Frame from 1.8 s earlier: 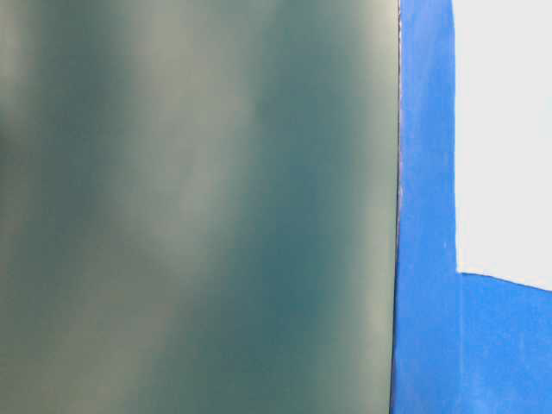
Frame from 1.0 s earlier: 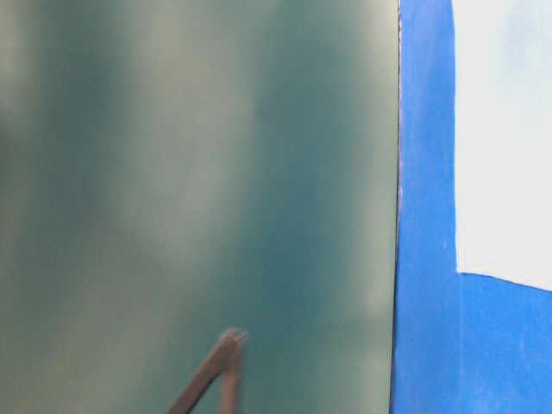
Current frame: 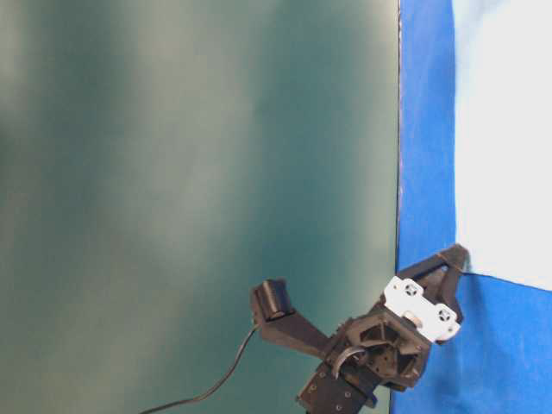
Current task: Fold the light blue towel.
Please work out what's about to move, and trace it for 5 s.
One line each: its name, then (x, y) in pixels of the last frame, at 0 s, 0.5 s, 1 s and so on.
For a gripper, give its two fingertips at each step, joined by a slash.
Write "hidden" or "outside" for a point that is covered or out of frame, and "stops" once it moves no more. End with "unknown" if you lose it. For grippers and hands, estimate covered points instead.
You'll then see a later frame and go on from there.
light blue towel: (504, 141) (501, 141) (492, 140) (481, 139) (507, 143) (536, 156) (541, 167) (542, 164) (542, 164) (542, 152) (543, 141)
left gripper: (460, 246)/(467, 253) (459, 241)/(464, 247) (439, 246)/(445, 251) (424, 246)/(431, 251) (477, 252)/(486, 261) (537, 284)/(543, 295) (550, 305)/(550, 323) (550, 276)/(550, 315) (479, 250)/(519, 261) (520, 247)/(549, 251) (540, 250)/(550, 254)

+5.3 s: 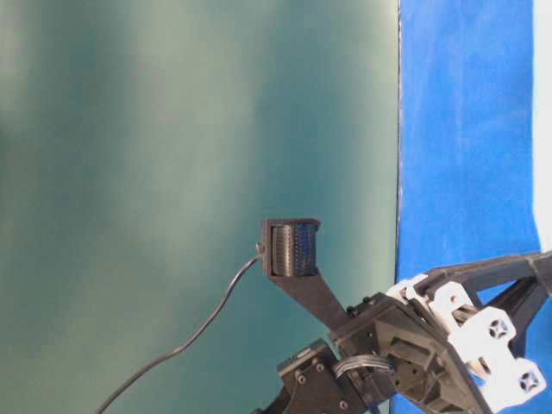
light blue towel: (543, 134) (491, 135) (440, 136) (407, 73) (391, 33) hidden hidden (492, 91) (494, 99) (498, 113) (499, 123)
left gripper: (550, 253)/(550, 257) (450, 240)/(454, 246) (348, 228)/(357, 236) (315, 117)/(325, 124) (286, 19)/(296, 20) outside outside (550, 82)/(550, 86) (542, 102)/(550, 102) (524, 138)/(550, 131) (370, 234)/(389, 251)
right gripper: outside outside outside outside outside outside outside (371, 147)/(376, 141) (375, 149)/(380, 144) (381, 154)/(387, 149) (321, 110)/(326, 106)

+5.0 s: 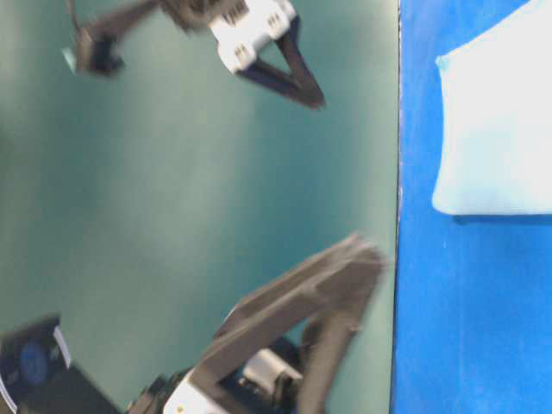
light blue towel: (499, 123) (499, 123) (499, 123) (499, 123) (499, 123) (495, 122) (485, 118) (474, 114) (485, 106) (514, 102) (525, 104)
left gripper: (362, 238)/(381, 256) (297, 267)/(308, 284) (281, 258)/(292, 265) (346, 231)/(355, 237) (413, 204)/(420, 209) (446, 185)/(453, 189) (427, 178)/(434, 183) (408, 172)/(416, 177) (440, 170)/(450, 177) (516, 179)/(525, 188) (510, 191)/(523, 201)
right gripper: (318, 108)/(323, 103) (293, 36)/(299, 32) (312, 9)/(320, 6) (366, 37)/(372, 33) (420, 65)/(426, 61) (446, 78)/(452, 73) (427, 64)/(432, 59) (408, 51)/(413, 46) (431, 22)/(437, 19) (470, 0)/(477, 0) outside

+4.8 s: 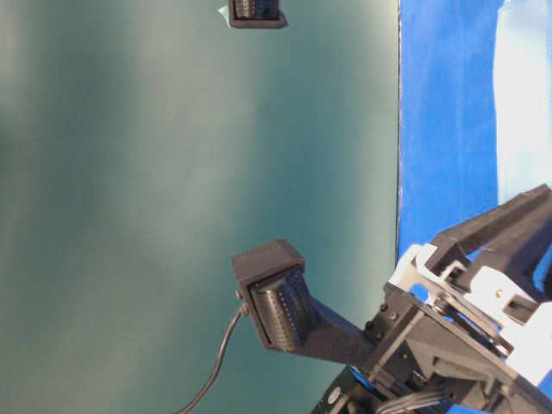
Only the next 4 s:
left gripper: (549, 187)/(550, 197) (448, 198)/(477, 209) (290, 283)/(309, 316) outside outside outside outside outside outside

